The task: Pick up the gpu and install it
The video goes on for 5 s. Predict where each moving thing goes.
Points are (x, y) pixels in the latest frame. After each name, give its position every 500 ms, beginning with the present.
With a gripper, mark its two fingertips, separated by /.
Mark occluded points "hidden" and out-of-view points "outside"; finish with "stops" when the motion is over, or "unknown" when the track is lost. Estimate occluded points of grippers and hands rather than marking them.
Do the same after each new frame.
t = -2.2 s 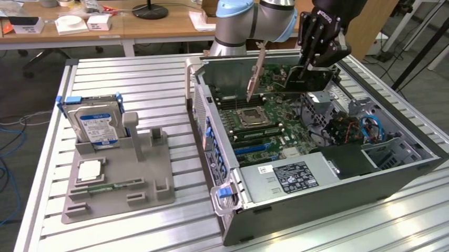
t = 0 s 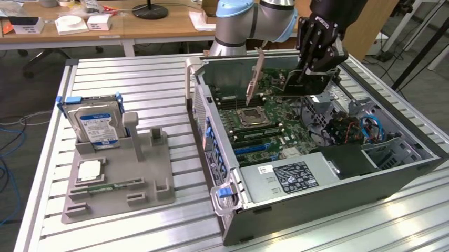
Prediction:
green graphics card with black cooler: (292, 81) (291, 83) (291, 85) (290, 86) (290, 86) (290, 87) (290, 89) (289, 91) (288, 92) stops
gripper: (298, 78)/(302, 83) (298, 79)/(301, 85) (297, 81)/(300, 86) (296, 83)/(300, 88) (296, 83)/(300, 88) (296, 83)/(300, 89) (296, 85)/(299, 90) (295, 87)/(299, 92) (295, 88)/(299, 94) (295, 90)/(298, 95) (293, 92)/(296, 97)

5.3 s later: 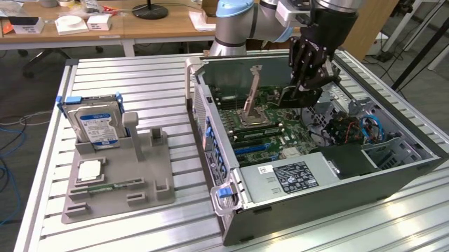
green graphics card with black cooler: (286, 96) (284, 98) (283, 99) (281, 101) (279, 103) (277, 104) (277, 106) (276, 107) (276, 108) stops
gripper: (292, 93)/(296, 98) (291, 94)/(294, 100) (290, 95)/(293, 101) (288, 97)/(291, 102) (285, 98)/(289, 104) (284, 100)/(287, 105) (283, 101)/(286, 107) (282, 102)/(285, 108) (282, 104)/(285, 109) stops

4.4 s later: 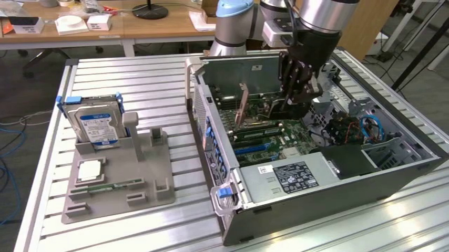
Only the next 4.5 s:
green graphics card with black cooler: (276, 110) (276, 111) (276, 112) (275, 112) (275, 113) (274, 114) (274, 115) (273, 117) (272, 118) (269, 121)
gripper: (282, 105)/(285, 110) (282, 106)/(285, 112) (282, 106)/(285, 112) (282, 107)/(285, 112) (281, 107)/(284, 113) (281, 109)/(284, 114) (280, 110)/(283, 115) (280, 111)/(283, 117) (278, 113)/(281, 119) (276, 116)/(279, 121)

